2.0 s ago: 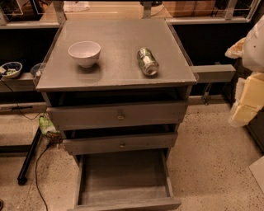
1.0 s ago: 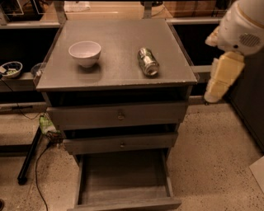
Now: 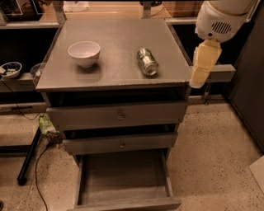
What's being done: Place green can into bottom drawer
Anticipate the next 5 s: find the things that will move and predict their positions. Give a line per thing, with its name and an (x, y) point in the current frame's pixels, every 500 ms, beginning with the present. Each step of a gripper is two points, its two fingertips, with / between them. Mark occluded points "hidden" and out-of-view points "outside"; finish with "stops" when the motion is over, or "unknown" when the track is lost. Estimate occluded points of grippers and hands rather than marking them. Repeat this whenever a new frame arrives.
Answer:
robot gripper: (195, 85)/(196, 32) (192, 82)/(193, 29) (189, 78)/(190, 27) (167, 66)/(166, 23) (158, 57)/(160, 18) (157, 59)/(159, 21) (153, 63)/(155, 25) (146, 62)/(150, 27) (139, 61)/(144, 26) (138, 59)/(143, 26) (139, 62)/(144, 29)

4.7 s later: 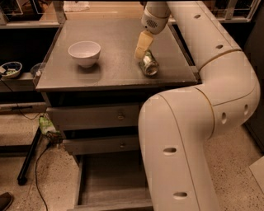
green can: (148, 61) (148, 61) (148, 61) (148, 61) (148, 61) (148, 61) (147, 60) (147, 60) (147, 60) (146, 60) (146, 56)
robot gripper: (137, 59)/(143, 26) (139, 63)/(145, 31) (141, 67)/(147, 35) (141, 68)/(145, 37) (141, 69)/(143, 39) (141, 71)/(145, 41) (144, 74)/(150, 45) (144, 74)/(153, 54) (145, 74)/(153, 58) (145, 73)/(153, 60) (146, 71)/(154, 57)

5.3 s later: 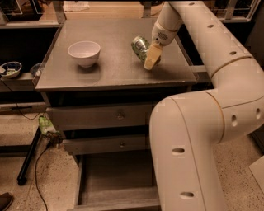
green can: (146, 51) (147, 50) (148, 49) (150, 47) (154, 42) (162, 48) (165, 51) (172, 56) (179, 61) (176, 65) (170, 77)
robot gripper: (147, 68)/(154, 54) (150, 68)/(155, 53) (152, 67)/(156, 52) (155, 66)/(158, 50) (159, 64)/(161, 47) (166, 71)/(168, 53) (169, 75)/(171, 56) (174, 81)/(176, 61) (179, 88)/(181, 67) (177, 92)/(179, 71) (171, 103)/(173, 82)

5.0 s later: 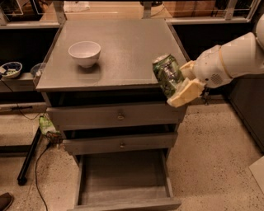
green can: (170, 77) (162, 92) (158, 100) (149, 116) (142, 126) (138, 131) (138, 132) (141, 140) (139, 145) (136, 148) (132, 152)
robot gripper: (171, 103)/(173, 82) (164, 117)/(166, 97) (160, 125)/(162, 105) (150, 139)/(152, 121) (143, 148)/(145, 131) (139, 153)/(141, 136) (139, 154)/(141, 138) (140, 161)/(142, 145) (138, 165)/(141, 149) (135, 167)/(138, 153) (131, 170)/(134, 157)

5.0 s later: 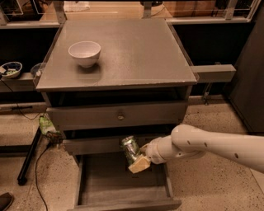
green can: (132, 152) (131, 153) (132, 157) (134, 161) (133, 164) (131, 166) (130, 168) stops
robot gripper: (131, 170)/(134, 157) (130, 171)/(134, 158) (131, 174)/(134, 161) (133, 178)/(136, 166) (132, 181)/(135, 168) (130, 182)/(133, 171) (128, 184)/(132, 173) stops

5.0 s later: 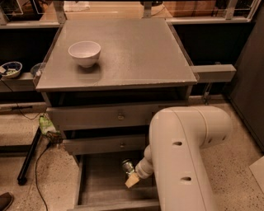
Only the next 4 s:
green can: (130, 170) (130, 170) (127, 173) (124, 176) (125, 178) (126, 181) stops
robot gripper: (127, 185)/(132, 175) (127, 185)/(131, 175) (124, 187)/(128, 177) (122, 190)/(126, 180) (123, 192)/(127, 182) (123, 195)/(127, 185) stops

